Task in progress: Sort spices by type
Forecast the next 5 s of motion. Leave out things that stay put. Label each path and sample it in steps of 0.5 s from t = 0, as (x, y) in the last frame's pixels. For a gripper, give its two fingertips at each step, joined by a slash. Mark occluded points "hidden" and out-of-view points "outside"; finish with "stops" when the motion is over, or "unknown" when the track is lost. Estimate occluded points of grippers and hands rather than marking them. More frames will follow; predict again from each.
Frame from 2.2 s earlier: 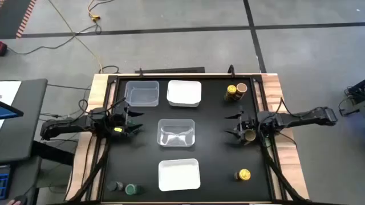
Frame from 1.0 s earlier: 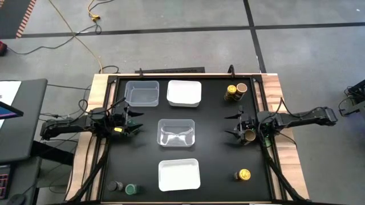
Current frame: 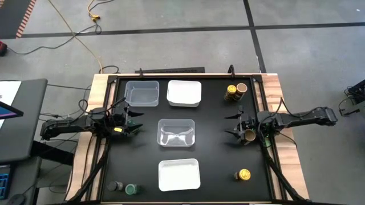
green-capped spice bottle: (133, 127) (133, 127) (133, 127) (133, 127) (133, 127) (133, 127) (133, 127) (133, 127) (134, 126) (135, 123) (137, 120)
robot's left gripper: (144, 116)/(144, 126) (144, 114)/(143, 124) (142, 94)/(146, 104) (145, 98)/(149, 109) (135, 114)/(140, 123) (130, 118)/(135, 127) (128, 122)/(132, 131) (130, 123)/(134, 132) (133, 126)/(135, 132) (133, 125)/(135, 131) (134, 120)/(137, 126)

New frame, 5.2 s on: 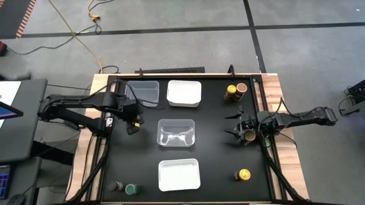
green-capped spice bottle: (137, 119) (139, 108) (141, 97) (144, 89) (145, 87) (146, 89) (148, 91) stops
robot's left gripper: (136, 116)/(138, 123) (139, 102)/(141, 108) (138, 94)/(140, 101) (143, 88)/(143, 94) (143, 86)/(143, 92) (146, 87)/(145, 93) (148, 88)/(147, 94) stops

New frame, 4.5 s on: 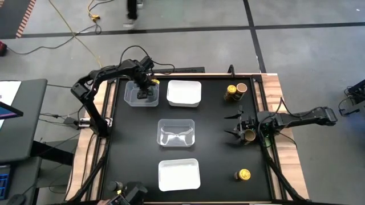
robot's left gripper: (149, 88)/(148, 94) (149, 88)/(148, 94) (148, 87)/(148, 94) (149, 87)/(148, 94) (149, 87)/(148, 94) (149, 86)/(148, 94) (148, 86)/(148, 94) (147, 84)/(147, 93) (144, 78)/(145, 87) (134, 73)/(140, 80) (129, 82)/(137, 88)

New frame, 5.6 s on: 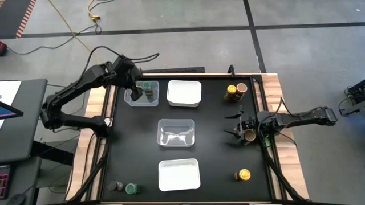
robot's left gripper: (140, 81)/(144, 90) (144, 74)/(149, 84) (144, 75)/(149, 84) (144, 75)/(149, 84) (147, 84)/(151, 93) (144, 88)/(147, 98) stops
robot's right gripper: (224, 131)/(224, 118) (224, 131)/(224, 118) (224, 127)/(224, 115) (224, 113)/(228, 101) (224, 100)/(230, 89) (222, 98)/(232, 94) (234, 119)/(245, 115) (238, 125)/(248, 121) (236, 129)/(245, 124) (236, 132)/(245, 128) (235, 133)/(242, 129)

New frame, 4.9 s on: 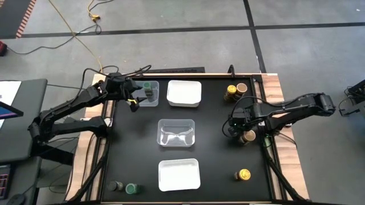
black-capped spice bottle: (235, 130) (222, 116) (197, 85) (190, 84) (190, 89) stops
robot's right gripper: (237, 133)/(243, 129) (220, 117)/(226, 113) (197, 87)/(203, 82) (189, 89)/(194, 83) (188, 94)/(193, 89) (189, 93)/(195, 87) (189, 93)/(194, 87) (189, 93)/(194, 87) (188, 93)/(195, 86) (190, 82)/(199, 75) (205, 99)/(214, 90)

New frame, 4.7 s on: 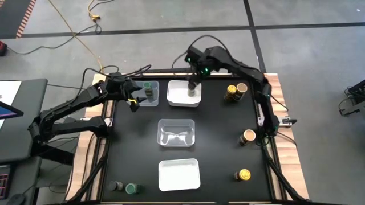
robot's left gripper: (143, 89)/(147, 98) (142, 92)/(145, 102) (144, 103)/(150, 112) (148, 132)/(152, 143) (135, 152)/(135, 165) (115, 170)/(115, 184) (112, 179)/(111, 193) (113, 178)/(112, 192) (114, 178)/(112, 192) (111, 170)/(111, 183) (120, 177)/(119, 191)
robot's right gripper: (196, 81)/(205, 73) (211, 110)/(220, 103) (215, 120)/(222, 113) (217, 124)/(223, 115) (217, 123)/(223, 115) (216, 120)/(223, 113) stops

